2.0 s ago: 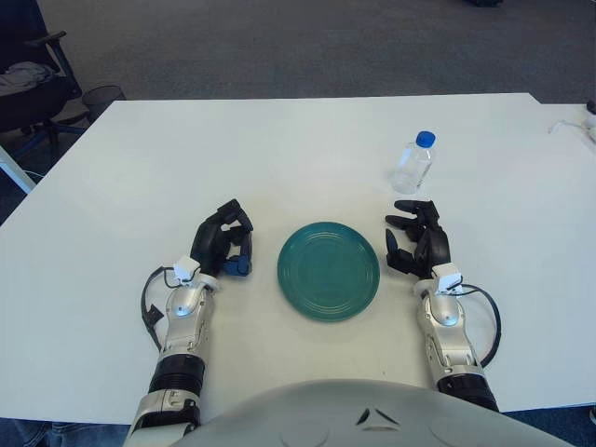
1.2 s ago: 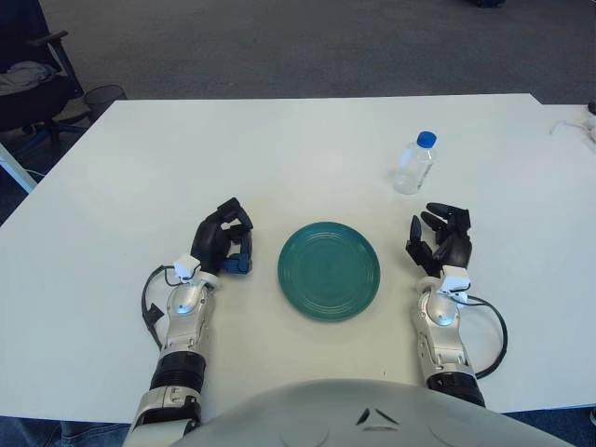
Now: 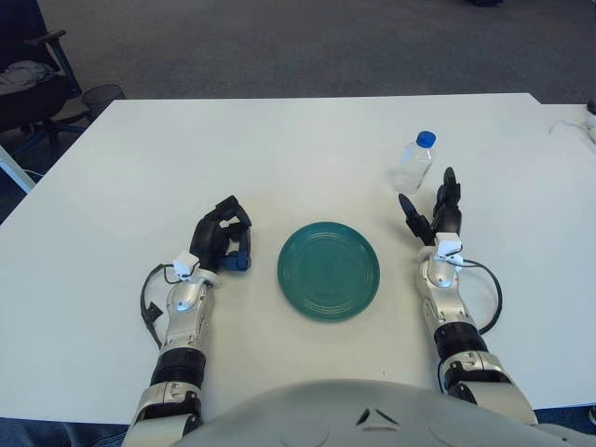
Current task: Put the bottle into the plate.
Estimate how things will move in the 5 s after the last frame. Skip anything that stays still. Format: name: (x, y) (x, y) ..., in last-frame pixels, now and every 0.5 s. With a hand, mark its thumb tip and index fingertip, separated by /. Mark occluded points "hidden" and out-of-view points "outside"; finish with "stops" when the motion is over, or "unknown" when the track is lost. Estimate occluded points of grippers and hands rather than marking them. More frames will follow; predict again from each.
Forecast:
clear plastic bottle with blue cap: (413, 165) (413, 165) (413, 165) (413, 164) (412, 163) (404, 160) (392, 157) (383, 155) (381, 155) (378, 155) (373, 157)
hand on the right: (400, 195)/(450, 168) (393, 194)/(442, 163) (393, 191)/(441, 160) (398, 184)/(445, 159) (404, 172)/(449, 155) (392, 163)/(433, 148) (375, 160)/(413, 143) (365, 163)/(402, 142) (365, 161)/(400, 142) (373, 160)/(396, 152) (373, 162)/(383, 165)

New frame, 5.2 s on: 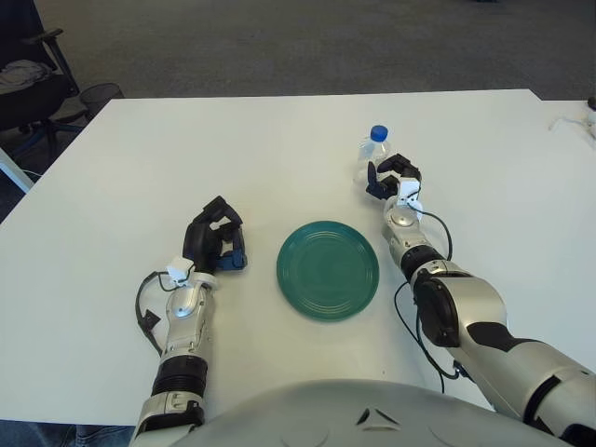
clear plastic bottle with blue cap: (372, 158) (372, 158) (372, 158) (372, 158) (361, 150) (359, 149) (355, 148) stops
hand on the right: (371, 162)/(377, 170) (374, 163)/(379, 170) (378, 163)/(382, 171) (373, 165)/(380, 170) (355, 170)/(375, 156) (345, 177)/(374, 149) (340, 180)/(370, 150) (337, 179)/(365, 151) (342, 171)/(369, 148) (348, 165)/(374, 145) (354, 160)/(379, 142)

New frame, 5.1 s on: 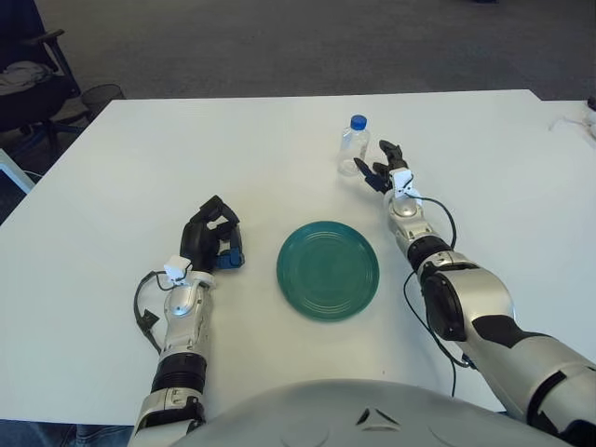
clear plastic bottle with blue cap: (354, 147) (351, 147) (346, 148) (336, 150) (333, 151) (329, 152) (324, 153) (319, 154) (312, 156) (286, 163) (278, 167)
hand on the left: (236, 225)/(237, 223) (235, 226)/(237, 223) (234, 227)/(236, 223) (232, 225)/(235, 223) (229, 224)/(233, 223) (229, 222)/(232, 220) (228, 220)/(232, 217) (228, 218)/(233, 215) (228, 217)/(232, 214) stops
hand on the right: (355, 158)/(380, 142) (350, 164)/(371, 144) (342, 171)/(360, 148) (332, 182)/(349, 154) (330, 183)/(346, 156) (325, 186)/(341, 156) (319, 188)/(336, 157) (313, 193)/(331, 158) (308, 198)/(324, 160) (293, 206)/(305, 163) (287, 210)/(295, 165)

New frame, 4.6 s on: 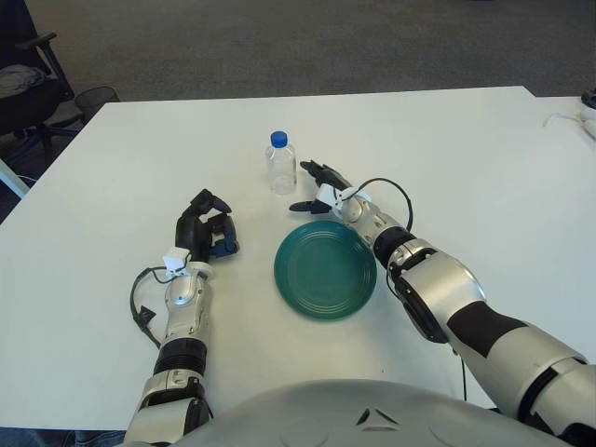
clear plastic bottle with blue cap: (281, 165) (277, 167) (272, 169) (268, 171) (266, 172) (263, 174) (254, 180) (238, 184) (227, 175) stops
hand on the left: (228, 216)/(231, 211) (229, 215)/(232, 210) (230, 214)/(233, 209) (230, 213)/(233, 207) (230, 211)/(233, 206) (230, 209)/(233, 204) (232, 207)/(235, 201) (236, 202)/(237, 198) (238, 196)/(239, 193) stops
hand on the right: (290, 208)/(301, 164) (287, 211)/(294, 166) (284, 214)/(286, 167) (281, 214)/(282, 168) (280, 215)/(280, 170) (279, 218)/(278, 172) (275, 226)/(269, 176) (271, 235)/(256, 182) (270, 241)/(251, 186) (270, 244)/(249, 189) (275, 201)/(266, 152)

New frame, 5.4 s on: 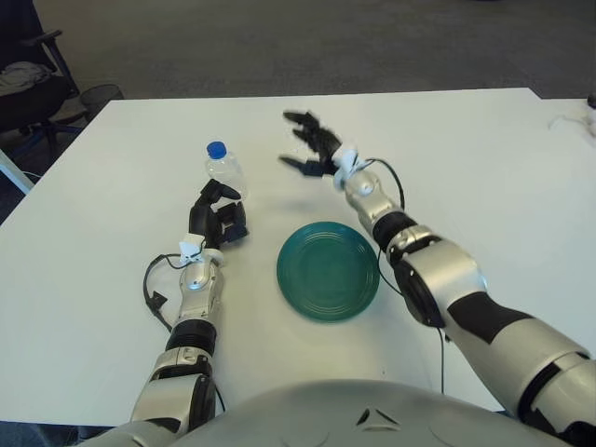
round green plate: (328, 271) (328, 271) (328, 271) (328, 271) (328, 271) (328, 271) (329, 272) (343, 285) (352, 294) stops
hand on the left: (239, 202)/(240, 197) (238, 207)/(240, 201) (240, 209)/(241, 203) (240, 210)/(243, 204) (240, 210)/(243, 204) (234, 205)/(235, 200) (263, 209)/(262, 203) (314, 229)/(315, 223) (334, 241)/(337, 236) (327, 238)/(331, 234) (302, 225)/(304, 220)
hand on the right: (279, 157)/(284, 114) (323, 107)/(332, 79) (350, 110)/(361, 89) (364, 146)/(375, 128) (372, 185)/(378, 157) (366, 192)/(370, 167) (366, 192)/(367, 176) (367, 189)/(366, 179) stops

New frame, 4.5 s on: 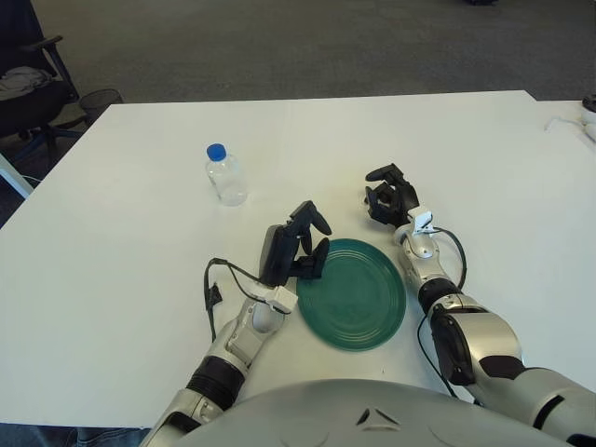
hand on the left: (327, 238)/(331, 234) (302, 225)/(304, 220) (250, 230)/(240, 230) (197, 235)/(176, 240) (145, 239)/(112, 250) (170, 229)/(111, 232) (205, 216)/(120, 204) (210, 208)/(123, 192) (212, 200)/(130, 182) (218, 195)/(143, 174) (228, 194)/(159, 166)

